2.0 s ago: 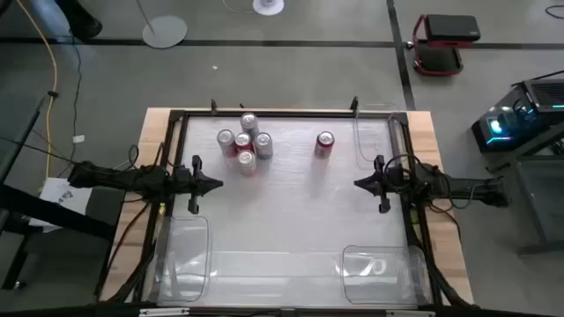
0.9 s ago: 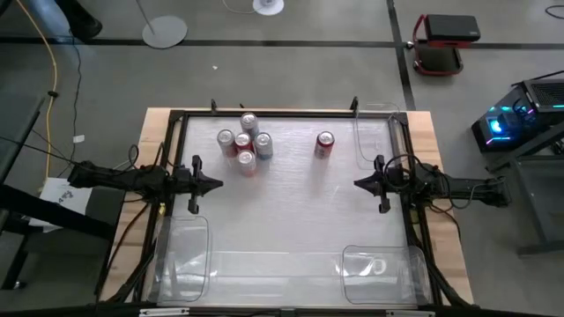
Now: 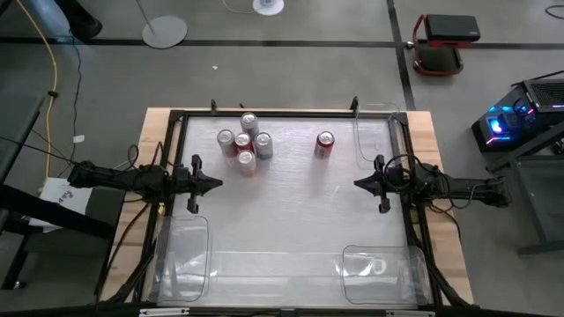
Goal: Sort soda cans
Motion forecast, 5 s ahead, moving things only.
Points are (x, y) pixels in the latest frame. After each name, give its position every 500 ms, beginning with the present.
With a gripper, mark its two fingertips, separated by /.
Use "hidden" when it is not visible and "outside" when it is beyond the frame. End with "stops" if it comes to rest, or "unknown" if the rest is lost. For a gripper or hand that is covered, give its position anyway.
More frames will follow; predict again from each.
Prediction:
robot's left gripper: (223, 183)/(223, 183) (204, 153)/(204, 153) (197, 134)/(197, 134) (249, 139)/(250, 140) (245, 157)/(256, 159) (243, 166)/(257, 168) (236, 164)/(256, 166) (236, 162)/(255, 165) (239, 157)/(258, 160) (237, 161)/(255, 164) (235, 164)/(252, 168)
robot's right gripper: (354, 183)/(354, 183) (355, 182)/(355, 182) (370, 168)/(370, 168) (380, 150)/(380, 150) (380, 153)/(380, 153) (380, 155)/(380, 155) stops

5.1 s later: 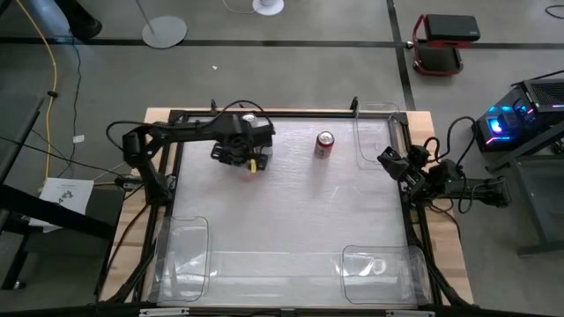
silver and pink can: (248, 164) (246, 200) (213, 252) hidden hidden hidden hidden hidden (173, 232) stops
robot's left gripper: (234, 165)/(250, 169) (242, 194)/(259, 197) (182, 244)/(204, 245) (169, 231)/(190, 233) (167, 228)/(186, 231) (165, 228)/(184, 232) (161, 232)/(182, 239) (158, 227)/(180, 235) (232, 170)/(247, 182) (226, 123)/(236, 139) (221, 123)/(225, 142)

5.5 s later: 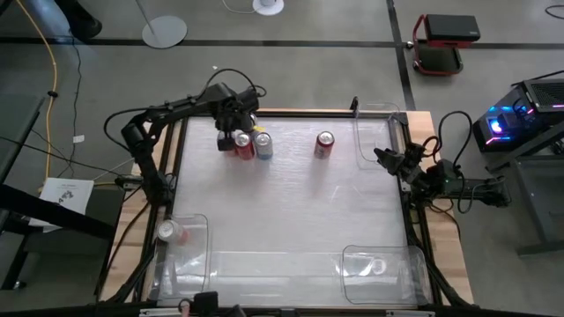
silver and pink can: (227, 144) (227, 144) (227, 144) (223, 142) (217, 179) (214, 217) hidden hidden hidden hidden hidden
robot's left gripper: (226, 125)/(226, 144) (223, 130)/(225, 148) (224, 135)/(227, 149) (210, 134)/(214, 148) (212, 172)/(222, 186) (185, 227)/(197, 241) (176, 226)/(189, 239) (181, 223)/(192, 237) (186, 223)/(197, 238) (188, 224)/(200, 239) (182, 222)/(195, 237)

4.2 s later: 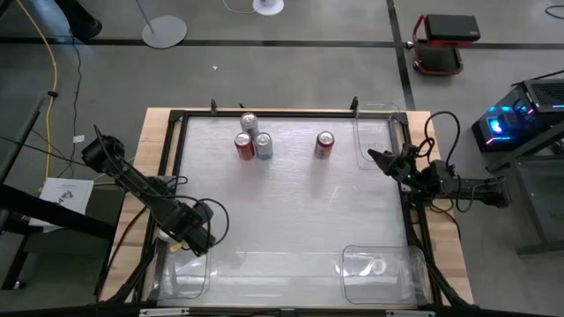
robot's left gripper: (188, 225)/(199, 239) (185, 225)/(197, 239) (184, 222)/(197, 237) (187, 220)/(200, 235) (188, 224)/(201, 239) (190, 225)/(202, 240) (186, 225)/(199, 242) (181, 220)/(194, 240) (220, 164)/(240, 178) (244, 160)/(255, 176) (238, 139)/(243, 159)
robot's right gripper: (369, 150)/(369, 150) (369, 150)/(369, 150) (369, 150)/(369, 150) (369, 150)/(369, 150) (369, 151)/(369, 151) (369, 151)/(369, 151) (369, 151)/(369, 151) (369, 151)/(369, 151) (373, 156)/(373, 156) (387, 145)/(387, 145) (372, 136)/(372, 136)

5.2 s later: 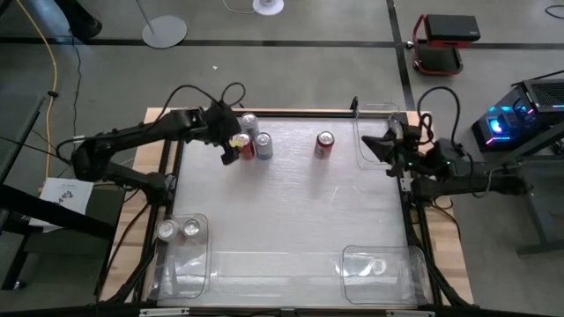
red soda can: (244, 146) (245, 146) (245, 146) (254, 158) (272, 187) (295, 213) (305, 226) stops
robot's left gripper: (234, 132)/(241, 150) (240, 133)/(247, 150) (242, 138)/(248, 154) (240, 145)/(244, 158) (258, 172)/(260, 188) (300, 205)/(303, 221) (306, 216)/(306, 233) (307, 216)/(305, 235) (307, 215)/(308, 236) (271, 197)/(282, 217) (243, 207)/(256, 225)
robot's right gripper: (362, 138)/(362, 138) (361, 137)/(361, 137) (361, 137)/(361, 137) (361, 137)/(361, 137) (363, 142)/(363, 142) (367, 160)/(367, 160) (367, 165)/(367, 165) (367, 166)/(367, 166) (362, 171)/(362, 171) (341, 202)/(336, 196) (315, 223)/(313, 209)

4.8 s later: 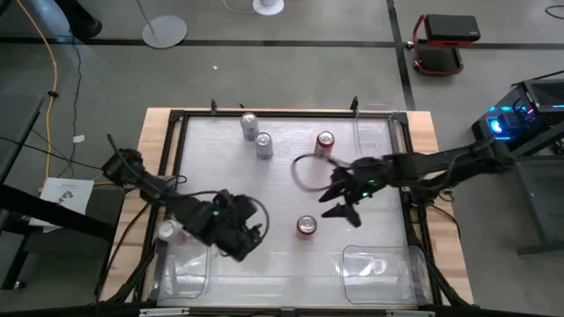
red soda can: (306, 227) (306, 227) (306, 227) (306, 227) (306, 227) (306, 227) (306, 227) (306, 227) (306, 227) (308, 230) (326, 250)
robot's right gripper: (321, 216)/(319, 203) (309, 231)/(306, 212) (305, 233)/(307, 215) (304, 233)/(304, 214) (304, 232)/(304, 213) (303, 234)/(302, 215) (303, 238)/(302, 219) (301, 240)/(300, 221) (303, 238)/(302, 220) (304, 232)/(306, 215) (327, 257)/(327, 238)

